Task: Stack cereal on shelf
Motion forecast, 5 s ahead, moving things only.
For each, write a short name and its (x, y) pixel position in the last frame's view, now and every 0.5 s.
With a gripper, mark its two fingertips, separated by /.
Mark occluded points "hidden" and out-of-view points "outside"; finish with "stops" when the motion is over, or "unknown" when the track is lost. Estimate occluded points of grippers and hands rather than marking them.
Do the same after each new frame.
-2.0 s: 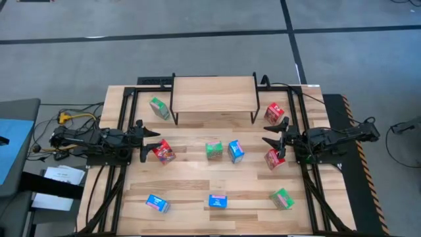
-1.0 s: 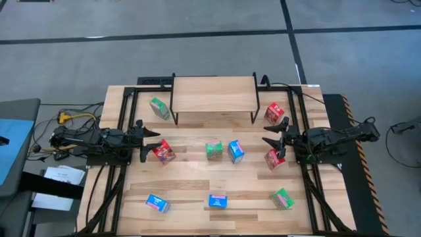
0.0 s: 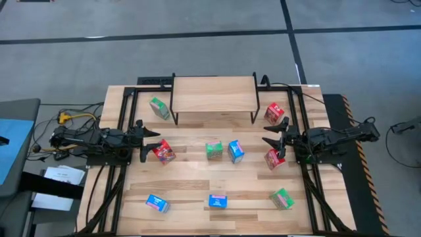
robot's right gripper: (262, 138)/(264, 128) (263, 137)/(264, 126) (270, 129)/(271, 119) (270, 129)/(271, 119) (270, 131)/(271, 117) (290, 136)/(282, 119) (300, 124)/(290, 108) (274, 128)/(273, 122) (269, 137)/(271, 131) (274, 142)/(284, 135) (273, 154)/(286, 144)

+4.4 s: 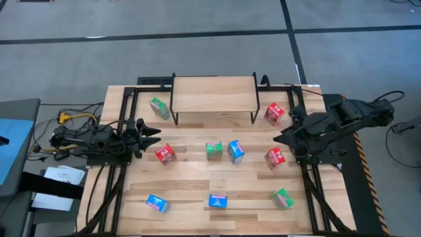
robot's right gripper: (273, 140)/(281, 133) (272, 150)/(284, 142) (276, 163)/(288, 153) (280, 164)/(294, 157) (276, 157)/(291, 151) (272, 157)/(287, 151) (271, 160)/(286, 153) (272, 161)/(285, 155) (273, 162)/(284, 156) stops

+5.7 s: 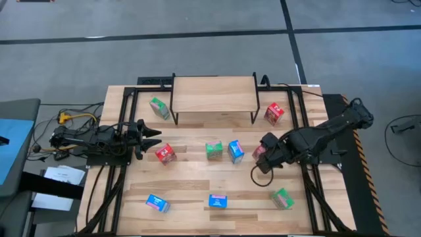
red cereal box: (262, 155) (252, 137) (249, 112) (250, 94) (247, 93) (246, 95) (247, 95) stops
robot's right gripper: (265, 158)/(272, 152) (256, 141)/(263, 134) (253, 117)/(258, 108) (256, 98)/(259, 88) (252, 99)/(253, 89) (251, 100)/(252, 89) (253, 100)/(255, 90) (253, 99)/(255, 89) (253, 97)/(256, 86) (256, 96)/(259, 84) (258, 103)/(263, 92)

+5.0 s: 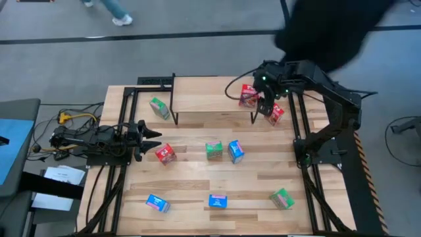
robot's right gripper: (258, 103)/(263, 92) (250, 124)/(253, 113) (246, 127)/(251, 118) (246, 117)/(252, 108) (245, 113)/(251, 104) (246, 106)/(253, 98) (241, 110)/(248, 102) (241, 103)/(248, 95) (240, 106)/(247, 99) (233, 105)/(241, 98) (232, 104)/(239, 97)

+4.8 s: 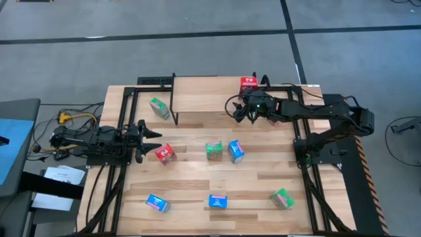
robot's right gripper: (233, 103)/(240, 96) (233, 108)/(240, 101) (241, 107)/(248, 99) (243, 101)/(251, 93) (242, 100)/(250, 93) (241, 95)/(250, 89) (239, 99)/(247, 93) (239, 94)/(247, 89) (238, 94)/(246, 90) (234, 97)/(242, 93) (235, 92)/(244, 89)

